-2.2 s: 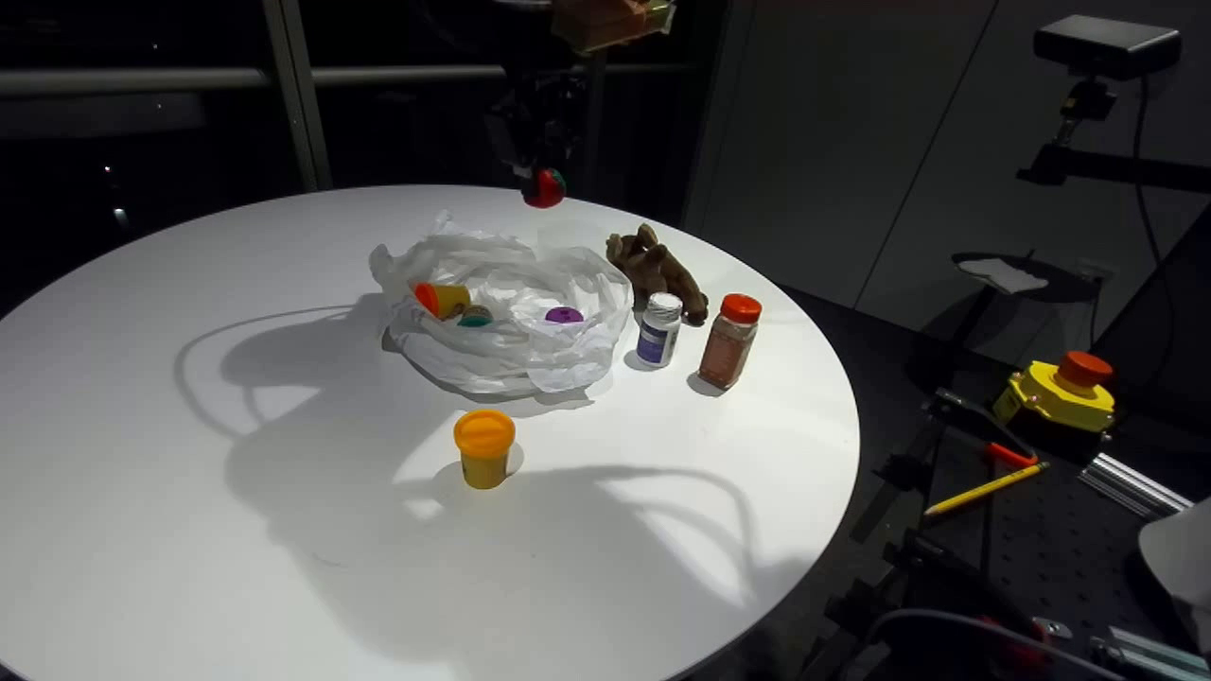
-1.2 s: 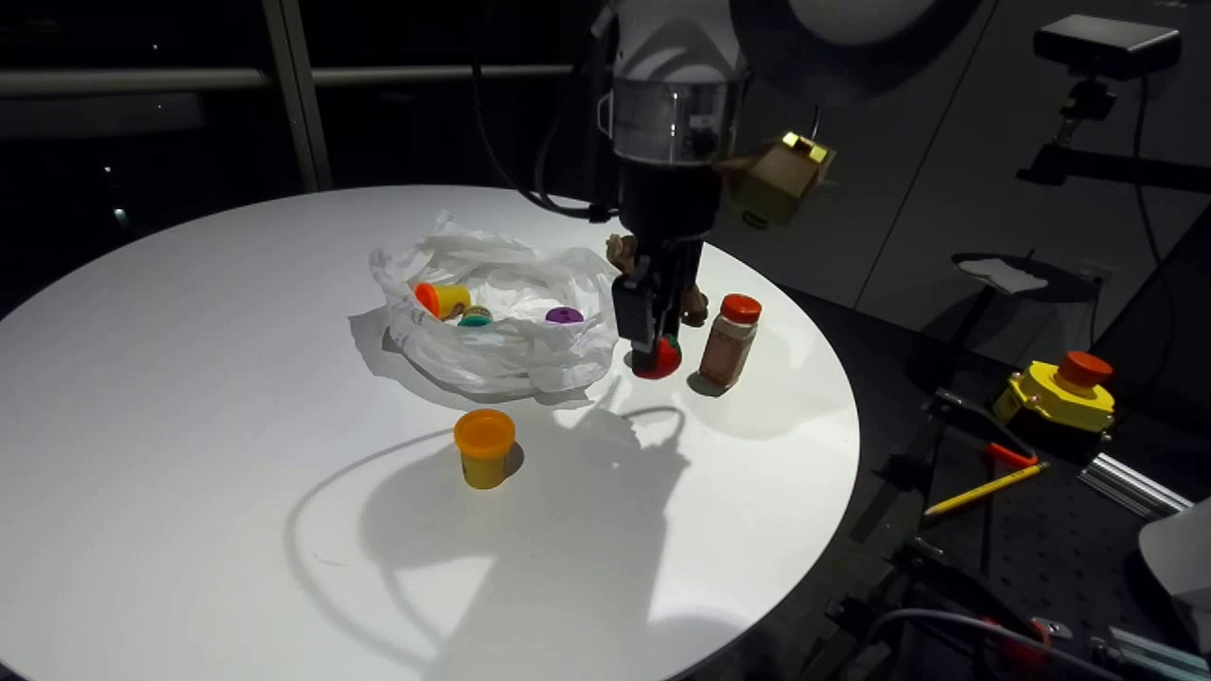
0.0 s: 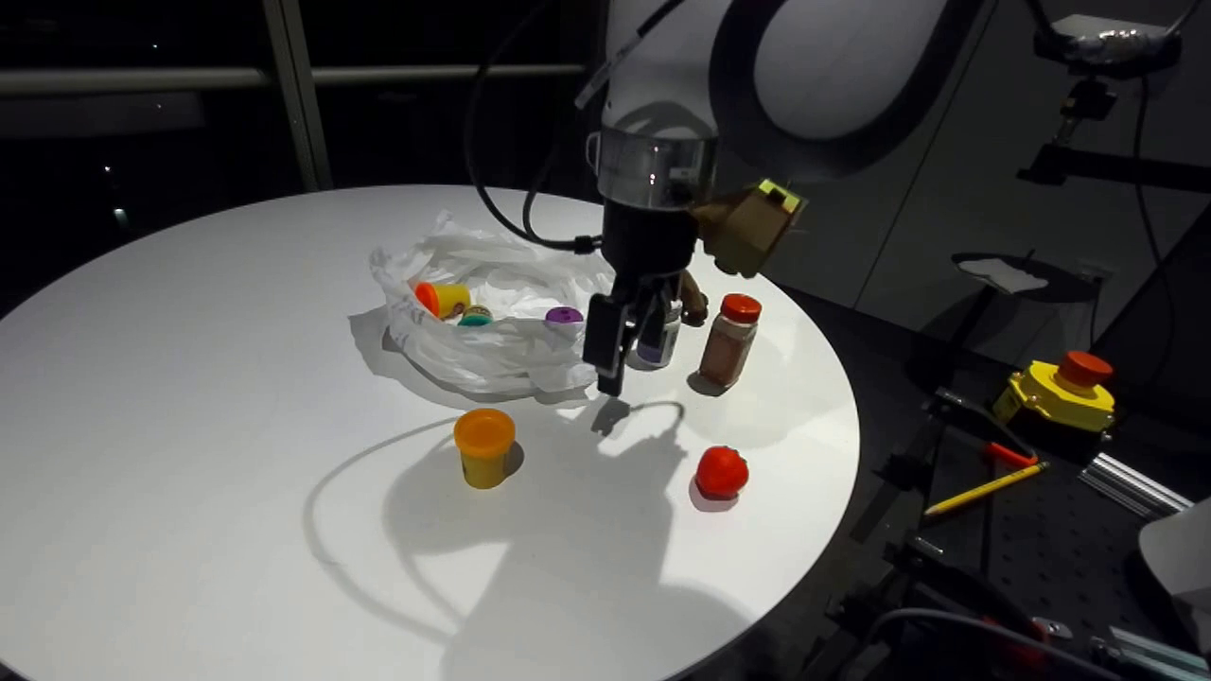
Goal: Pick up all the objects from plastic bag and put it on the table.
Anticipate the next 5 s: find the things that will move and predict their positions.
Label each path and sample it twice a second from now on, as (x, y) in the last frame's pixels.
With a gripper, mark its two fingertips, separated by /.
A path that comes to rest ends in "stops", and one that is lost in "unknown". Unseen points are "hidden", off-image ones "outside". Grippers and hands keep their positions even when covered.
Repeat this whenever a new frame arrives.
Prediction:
red toy strawberry: (721, 473) (739, 489) (731, 463) (716, 440) (703, 438) (705, 442) (714, 447) stops
yellow tub with red-orange lid: (443, 301) (443, 301) (443, 301) (443, 301) (441, 299) (439, 294) (438, 285) (442, 261) (465, 236) (498, 290) (566, 323)
gripper: (648, 347)/(612, 393) (595, 250)/(548, 283) (553, 246)/(511, 281) (495, 256)/(481, 299) (456, 287)/(463, 332) (431, 266)/(439, 310) (434, 279)/(440, 306) (437, 255)/(441, 276) (461, 221)/(464, 241) (500, 295)/(503, 317) (540, 278)/(541, 304)

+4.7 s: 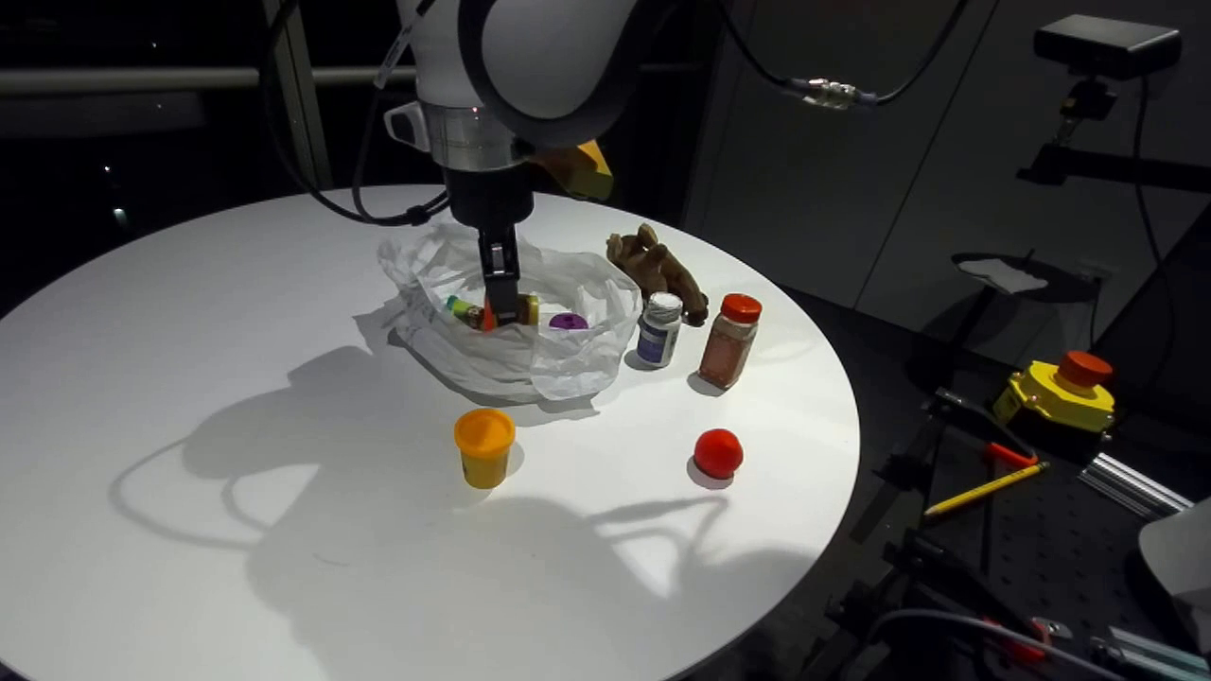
yellow tub with red-orange lid: (509, 312) (594, 328) (665, 351) (646, 416) (623, 444) (594, 463) (571, 486) (566, 498) (567, 490) stops
gripper: (508, 303)/(510, 326) (575, 271)/(578, 299) (669, 346)/(678, 381) (644, 406)/(642, 446) (623, 419)/(614, 455) (591, 452)/(579, 489) (581, 409)/(549, 468) (547, 298)/(496, 344) (524, 283)/(480, 312) (526, 280)/(516, 286) (548, 312)/(540, 316)

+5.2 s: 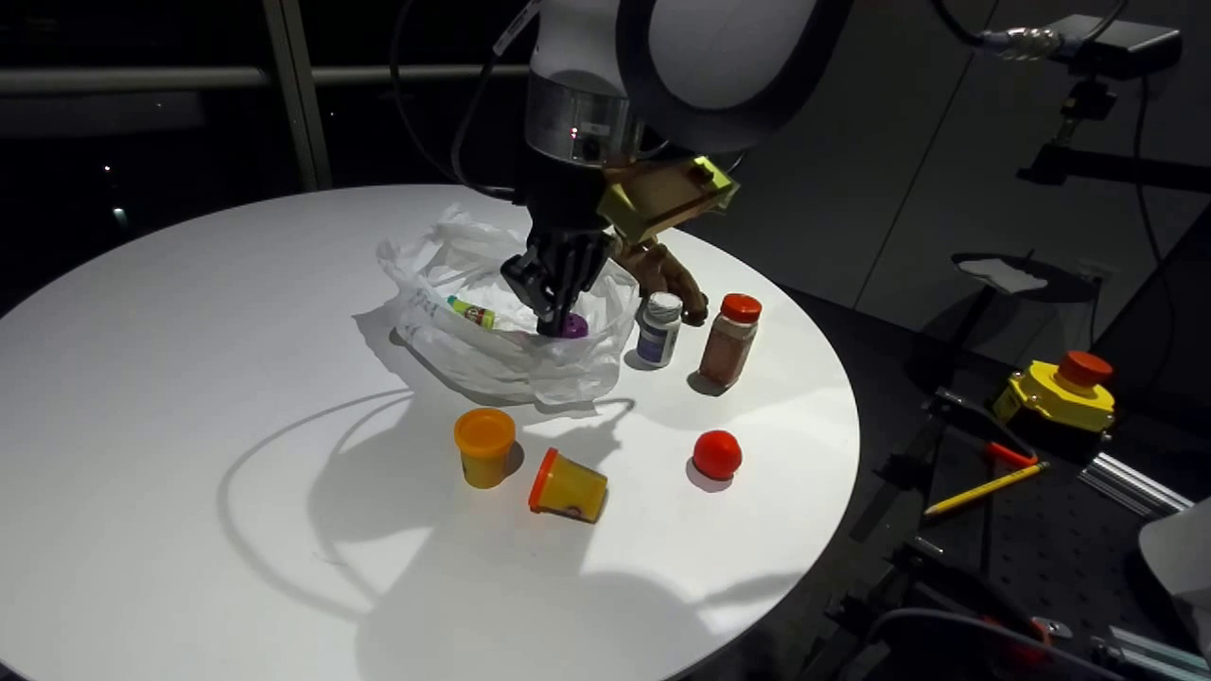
gripper: (553, 329)/(546, 334) (596, 371)/(590, 376) (611, 368)/(606, 373) (580, 287)/(574, 291) (582, 273)/(556, 289) (580, 177)/(533, 203) (546, 238)/(525, 270) (509, 278)/(495, 316) (495, 280)/(482, 320) (493, 290)/(478, 328) (471, 312)/(463, 333)

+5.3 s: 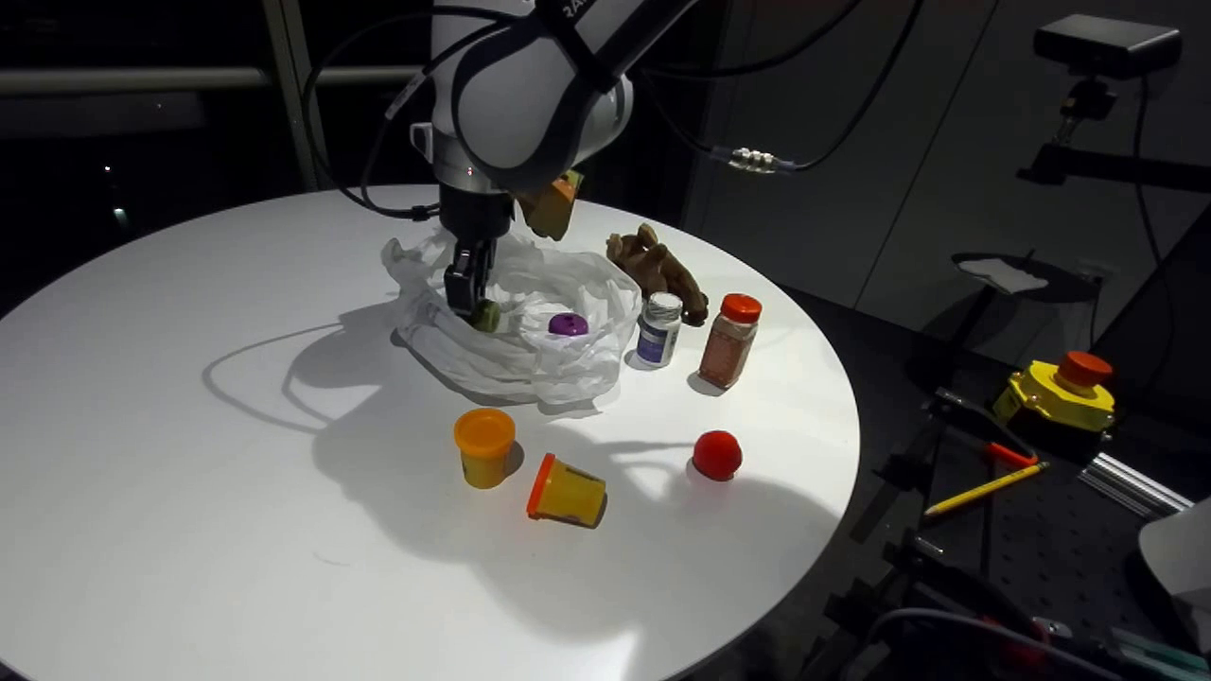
green tub with teal lid: (475, 312) (497, 268) (552, 236) (621, 299) (689, 361) (667, 406) (646, 432) (639, 435) stops
gripper: (475, 305)/(467, 324) (502, 262)/(491, 278) (560, 231)/(550, 248) (653, 265)/(650, 285) (695, 353)/(696, 378) (664, 396)/(659, 424) (650, 417)/(640, 447) (650, 371)/(620, 425) (631, 288)/(590, 328) (612, 280)/(568, 314) (595, 295)/(549, 327)

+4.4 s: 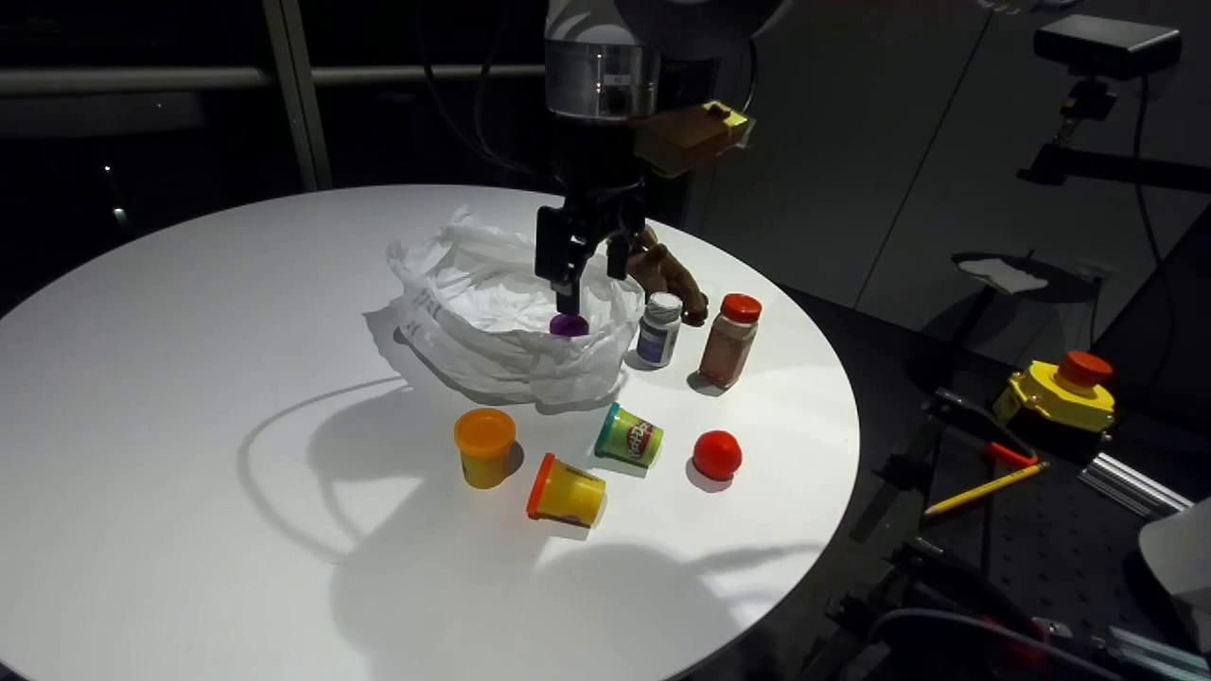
purple plastic toy: (568, 333) (569, 333) (570, 333) (570, 333) (570, 331) (573, 267) (651, 236) (681, 291) (685, 345) (688, 382) (691, 388)
gripper: (615, 277)/(571, 311) (597, 293)/(551, 326) (594, 300)/(548, 331) (587, 322)/(559, 342) (584, 321)/(560, 338) (592, 250)/(566, 264) (668, 211)/(646, 226) (701, 264)/(685, 284) (692, 327)/(679, 352) (704, 359)/(692, 383) (705, 340)/(685, 380)

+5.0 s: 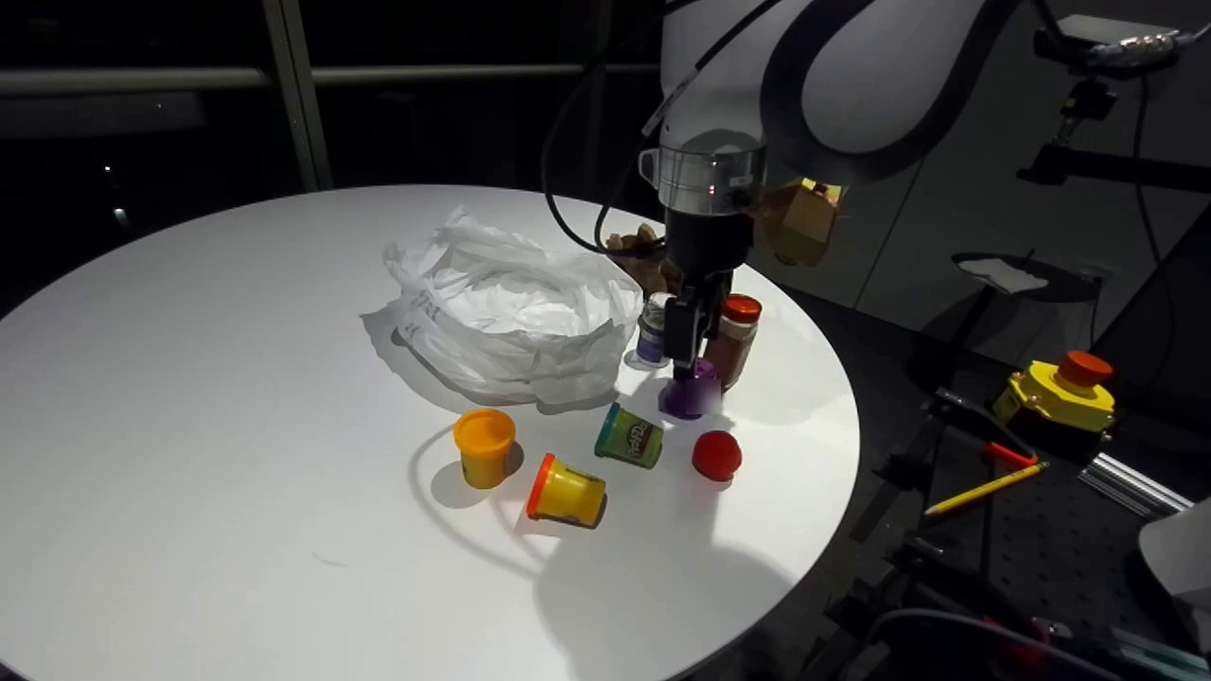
red-yellow toy fruit: hidden hidden (515, 348) (515, 348) (515, 348) (516, 348) (519, 348) (523, 347) (528, 347) (533, 346) (540, 345)
gripper: (705, 340)/(685, 380) (656, 258)/(620, 294) (596, 297)/(555, 334) (559, 304)/(513, 339) (558, 284)/(508, 313) (562, 318)/(515, 351) (557, 332)/(511, 370) (552, 337)/(509, 380) (529, 336)/(493, 367) (524, 336)/(515, 344) (534, 311)/(513, 331)

